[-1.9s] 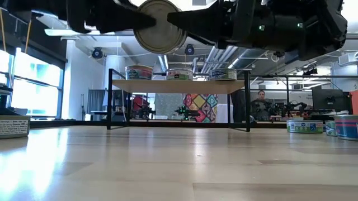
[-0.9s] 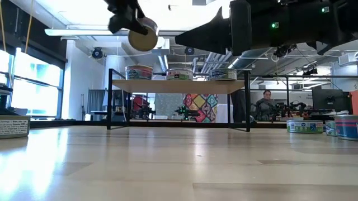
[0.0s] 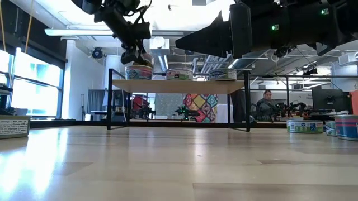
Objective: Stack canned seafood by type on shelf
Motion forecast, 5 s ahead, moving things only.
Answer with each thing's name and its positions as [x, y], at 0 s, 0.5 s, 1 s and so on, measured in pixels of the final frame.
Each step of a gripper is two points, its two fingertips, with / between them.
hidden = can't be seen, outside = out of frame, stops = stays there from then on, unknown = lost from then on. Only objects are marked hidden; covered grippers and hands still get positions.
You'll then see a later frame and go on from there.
robot's left gripper: [146, 57]/[145, 64] [143, 61]/[142, 69] [142, 63]/[139, 70] [141, 60]/[138, 70] [140, 50]/[138, 59] [126, 43]/[123, 44] [129, 37]/[126, 36] [136, 63]/[133, 63] [144, 94]/[141, 95] stops
robot's right gripper: [177, 43]/[184, 45] [177, 43]/[184, 45] [177, 43]/[184, 45] [177, 43]/[184, 46] [177, 44]/[184, 46] [176, 52]/[185, 56] [189, 57]/[191, 61] [228, 82]/[226, 86] [334, 121]/[332, 120] [304, 107]/[304, 107] [300, 117]/[300, 117]

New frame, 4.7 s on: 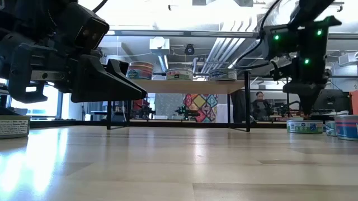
green Bumble Bee tuna can: [305, 127] [300, 128] [296, 128] [259, 132] [182, 131] [151, 131] [151, 130] [153, 130] [153, 129] [153, 128] [156, 126]
robot's left gripper: [144, 96]/[140, 97] [144, 96]/[140, 97] [143, 96]/[139, 96] [142, 79]/[137, 79] [141, 79]/[136, 80] [138, 95]/[129, 100] [121, 90]/[104, 98] [119, 92]/[101, 102] [120, 91]/[102, 103] stops
robot's right gripper: [306, 113]/[306, 113] [301, 122]/[301, 122] [295, 126]/[295, 126] [261, 130]/[261, 130] [143, 102]/[143, 102] [163, 96]/[164, 96] [155, 119]/[162, 121] [162, 123]/[162, 123] [163, 123]/[163, 123] [160, 115]/[160, 115] [162, 108]/[162, 108]

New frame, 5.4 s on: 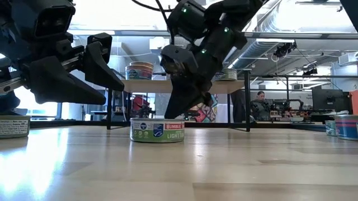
green Bumble Bee tuna can: [158, 131] [158, 131] [158, 131] [155, 130] [154, 129] [154, 130] [150, 130] [147, 130] [146, 130] [144, 130] [143, 129]
robot's left gripper: [122, 89]/[105, 101] [121, 90]/[105, 102] [122, 89]/[105, 100] [123, 88]/[107, 100] [133, 85]/[120, 96] [132, 100]/[118, 112] [131, 101]/[117, 112] [136, 95]/[123, 107] [136, 115]/[122, 128] [138, 111]/[125, 124] [139, 107]/[127, 119]
robot's right gripper: [167, 119]/[167, 119] [172, 86]/[168, 90] [156, 120]/[155, 115] [157, 123]/[157, 123] [152, 116]/[152, 116] [158, 118]/[156, 113] [164, 126]/[163, 126] [146, 108]/[146, 108] [146, 112]/[145, 108] [147, 127]/[146, 124] [144, 120]/[144, 120]

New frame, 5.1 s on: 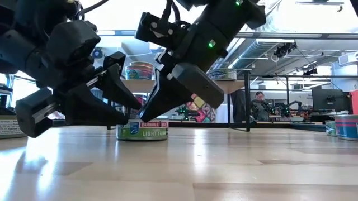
green Bumble Bee tuna can: [143, 129] [144, 126] [143, 124] [143, 122] [144, 118] [147, 115] [147, 112] [141, 108] [138, 112] [135, 123] [131, 129]
robot's left gripper: [139, 108]/[127, 121] [138, 117]/[129, 127] [133, 122]/[133, 123] [134, 114]/[134, 114] [136, 103]/[136, 103] [137, 101]/[137, 101] [144, 92]/[144, 92] [145, 86]/[145, 86] [148, 87]/[148, 87] [132, 112]/[132, 112] [136, 109]/[136, 109]
robot's right gripper: [144, 117]/[144, 117] [142, 114]/[142, 114] [140, 109]/[140, 109] [151, 100]/[151, 100] [162, 118]/[157, 106] [189, 124]/[182, 105] [187, 133]/[187, 114] [169, 121]/[169, 104] [169, 119]/[167, 99] [169, 126]/[170, 104] [167, 126]/[168, 104]

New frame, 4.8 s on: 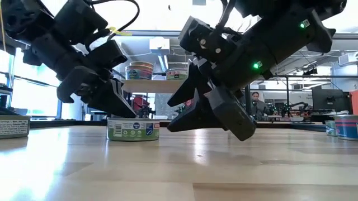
green Bumble Bee tuna can: [133, 130] [129, 129] [133, 129] [135, 129] [136, 128] [139, 128] [139, 128] [138, 128] [137, 126] [141, 121] [145, 117]
robot's left gripper: [133, 120]/[133, 120] [123, 104]/[123, 104] [123, 120]/[123, 120] [135, 99]/[135, 99] [126, 98]/[126, 98] [108, 92]/[105, 94] [119, 90]/[101, 106] [120, 92]/[102, 109] [122, 92]/[105, 111] [123, 93]/[107, 112] [133, 103]/[125, 123]
robot's right gripper: [169, 126]/[170, 104] [156, 131]/[156, 119] [139, 115]/[135, 104] [147, 113]/[141, 105] [144, 125]/[144, 124] [143, 113]/[143, 113] [142, 111]/[141, 110] [143, 129]/[141, 125] [138, 120]/[138, 120] [135, 104]/[135, 104] [132, 97]/[132, 97]

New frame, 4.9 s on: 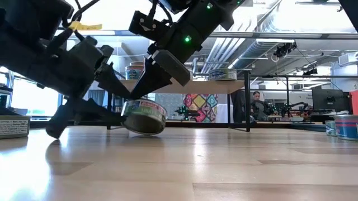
green Bumble Bee tuna can: [144, 117] [151, 118] [152, 117] [151, 117] [148, 112] [141, 91] [152, 118] [156, 128] [156, 128] [147, 129] [143, 130]
robot's left gripper: [131, 106]/[121, 126] [137, 105]/[131, 122] [138, 107]/[132, 121] [137, 104]/[131, 119] [130, 103]/[124, 115] [126, 77]/[120, 86] [124, 26]/[121, 29] [139, 75]/[138, 76] [121, 117]/[120, 118] [136, 124]/[136, 124] [138, 105]/[138, 105]
robot's right gripper: [132, 97]/[132, 97] [131, 97]/[131, 97] [131, 81]/[131, 81] [174, 66]/[172, 66] [225, 99]/[220, 94] [226, 125]/[222, 113] [201, 123]/[203, 113] [193, 126]/[197, 118] [175, 131]/[177, 128] [166, 131]/[169, 131] [188, 142]/[184, 141]

